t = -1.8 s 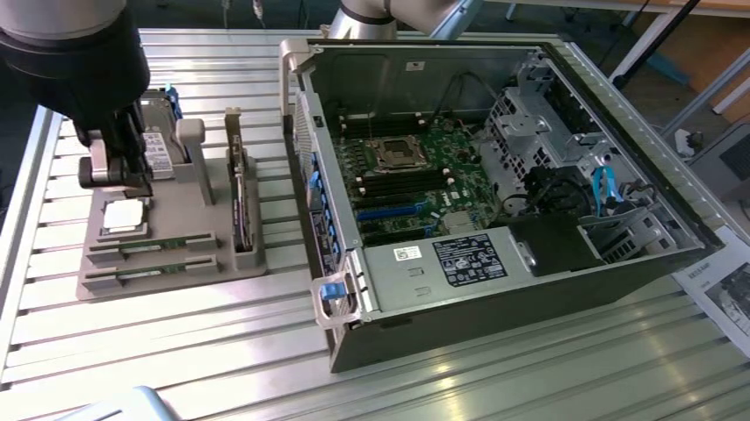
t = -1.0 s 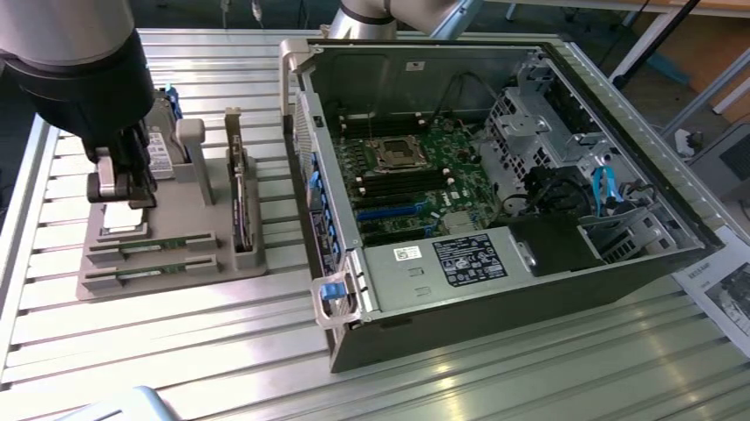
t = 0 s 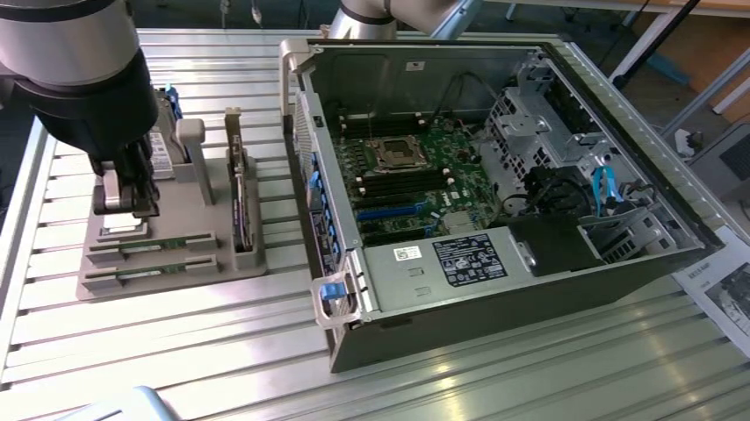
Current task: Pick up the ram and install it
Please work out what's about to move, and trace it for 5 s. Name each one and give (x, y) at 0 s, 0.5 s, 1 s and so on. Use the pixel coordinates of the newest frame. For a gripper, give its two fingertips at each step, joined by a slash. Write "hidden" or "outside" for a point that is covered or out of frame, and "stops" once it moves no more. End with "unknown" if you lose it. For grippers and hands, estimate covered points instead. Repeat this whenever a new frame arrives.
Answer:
black robot gripper: (145, 216)/(146, 201) (147, 220)/(148, 205) (149, 224)/(150, 209) (150, 228)/(152, 213) (151, 230)/(152, 215) (152, 232)/(153, 217) (153, 235)/(154, 220) (155, 240)/(156, 225) (157, 245)/(158, 230) (159, 248)/(160, 233) (160, 252)/(161, 237)

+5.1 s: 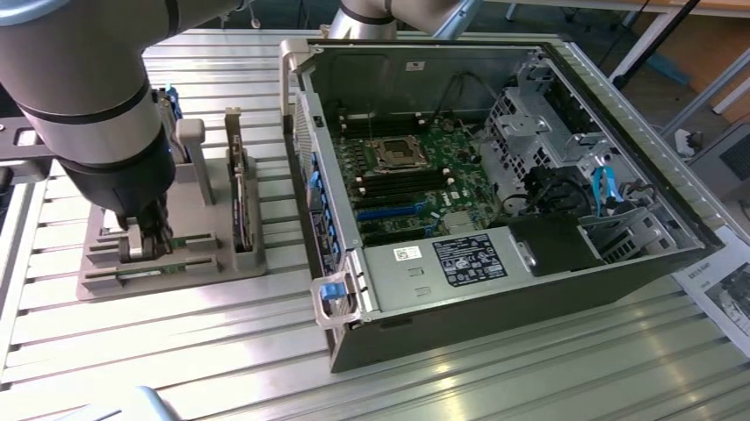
black robot gripper: (161, 253)/(162, 237) (161, 255)/(163, 240) (162, 258)/(163, 243) (164, 262)/(165, 247) (165, 265)/(166, 250) (167, 268)/(168, 253) stops

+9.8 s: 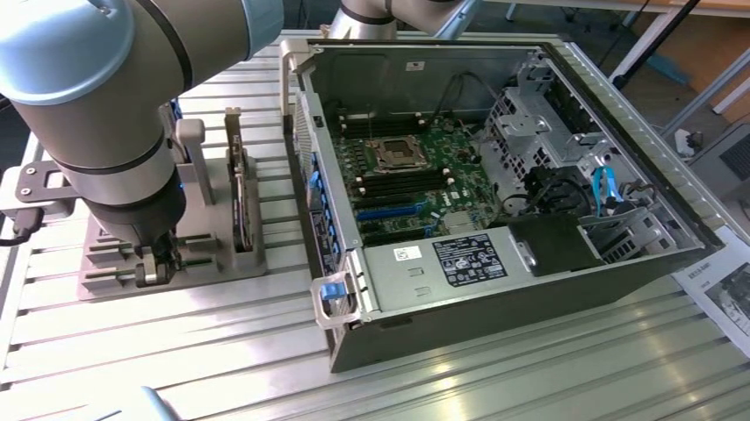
green RAM stick: (152, 271) (152, 271) (152, 271) (151, 271) (151, 270) (150, 269) (149, 268) (147, 266) (145, 263) (144, 261) (142, 258)
black robot gripper: (170, 270)/(170, 267) (170, 270)/(170, 267) (170, 270)/(170, 267) (170, 270)/(170, 266) (170, 269)/(170, 266) (169, 268)/(169, 265) (168, 266)/(168, 263) (167, 265)/(167, 261) (165, 262)/(165, 259) (164, 260)/(164, 256) (162, 257)/(162, 254)

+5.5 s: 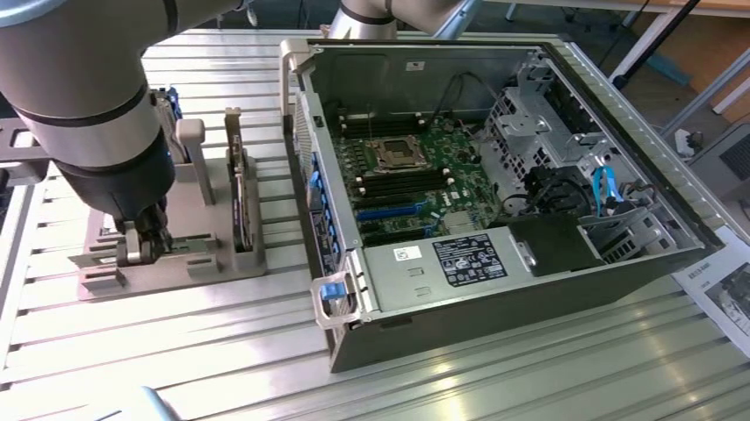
green RAM stick: (138, 253) (134, 246) (130, 240) (122, 231) (116, 225) (109, 215) (103, 205) (96, 195) (93, 191) (90, 187) (86, 183)
black robot gripper: (159, 251)/(159, 248) (156, 245)/(156, 241) (152, 239)/(152, 235) (146, 229)/(146, 225) (141, 222)/(141, 219) (136, 211)/(136, 208) (130, 202)/(130, 198) (124, 193)/(124, 189) (122, 189)/(122, 185) (120, 185)/(120, 181) (118, 181)/(118, 177)

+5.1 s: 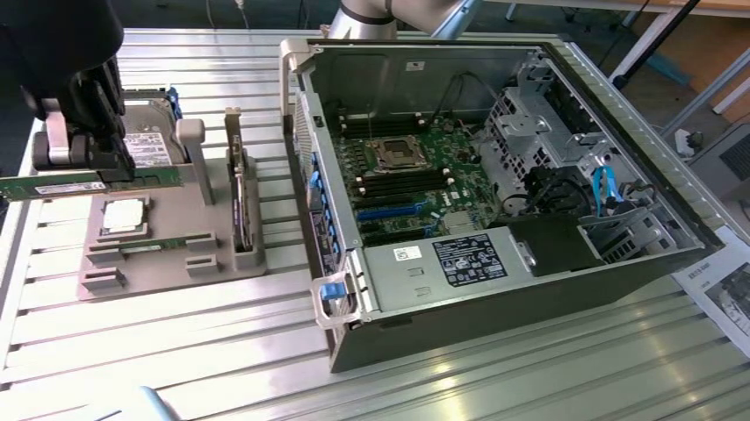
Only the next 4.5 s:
green RAM stick: (86, 182) (94, 182) (102, 181) (111, 180) (121, 179) (135, 178) (150, 177) (169, 174) (184, 173) (200, 171)
black robot gripper: (117, 180)/(117, 177) (125, 179)/(125, 175) (132, 178)/(132, 174) (142, 177)/(142, 174) (151, 177)/(151, 173) (166, 175)/(166, 172) (180, 174)/(180, 171) (199, 172)/(199, 169) (213, 170)/(213, 167) (229, 169)/(229, 165)

